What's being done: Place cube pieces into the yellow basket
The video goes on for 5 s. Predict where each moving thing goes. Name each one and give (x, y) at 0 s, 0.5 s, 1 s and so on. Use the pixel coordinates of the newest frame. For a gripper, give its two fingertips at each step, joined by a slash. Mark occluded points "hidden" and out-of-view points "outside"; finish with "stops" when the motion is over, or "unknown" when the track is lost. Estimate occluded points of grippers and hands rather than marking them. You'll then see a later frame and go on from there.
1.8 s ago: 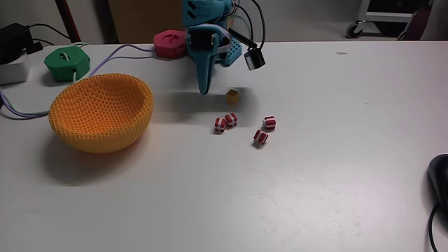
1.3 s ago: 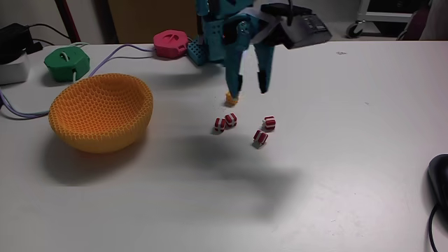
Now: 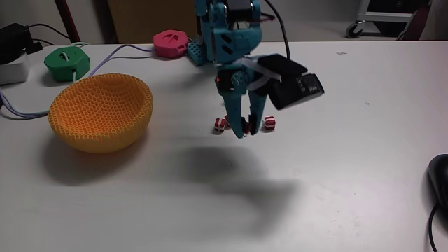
red cube with white ribbon: (246, 128) (182, 126) (118, 124) (106, 124) (106, 124) (106, 124) (106, 124) (106, 124) (104, 118) stops
red cube with white ribbon: (220, 125) (220, 125) (220, 125) (220, 125) (220, 125) (220, 125) (195, 114) (115, 80) (109, 122) stops
teal robot gripper: (241, 138)/(253, 135) (220, 122)/(250, 120) (200, 105)/(246, 105) (196, 113)/(241, 114) (197, 124)/(236, 126) (196, 126)/(230, 127) (188, 118)/(202, 117) (106, 80)/(125, 84) (147, 82)/(197, 88) (206, 112)/(242, 110) (204, 119)/(239, 116)

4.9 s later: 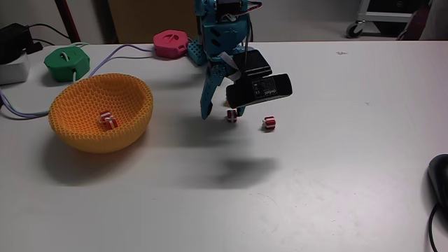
red cube with white ribbon: (232, 116) (225, 115) (194, 112) (104, 110) (97, 117) (99, 121) stops
red cube with white ribbon: (270, 122) (270, 122) (270, 122) (270, 122) (270, 122) (270, 122) (270, 122) (267, 121) (241, 116) (173, 116) (118, 116)
teal robot gripper: (204, 119)/(239, 116) (201, 118)/(231, 115) (186, 114)/(199, 112) (101, 81)/(141, 90) (171, 94)/(221, 99) (242, 111)/(281, 105) (248, 124)/(281, 117) (252, 129)/(276, 123) (233, 118)/(251, 115) (165, 92)/(199, 96) (118, 74)/(164, 82)

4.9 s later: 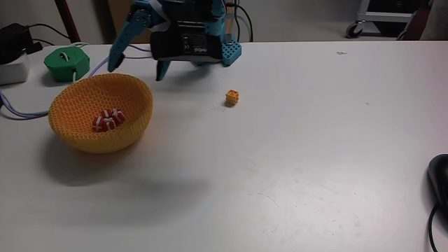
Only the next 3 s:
yellow cube: (232, 97) (232, 97) (232, 97) (232, 97) (231, 98) (195, 91) (143, 80)
teal robot gripper: (111, 71)/(158, 80) (148, 82)/(188, 87) (185, 93)/(218, 94) (215, 102)/(241, 98) (218, 102)/(238, 97) (186, 93)/(202, 92) (132, 81)/(153, 85)

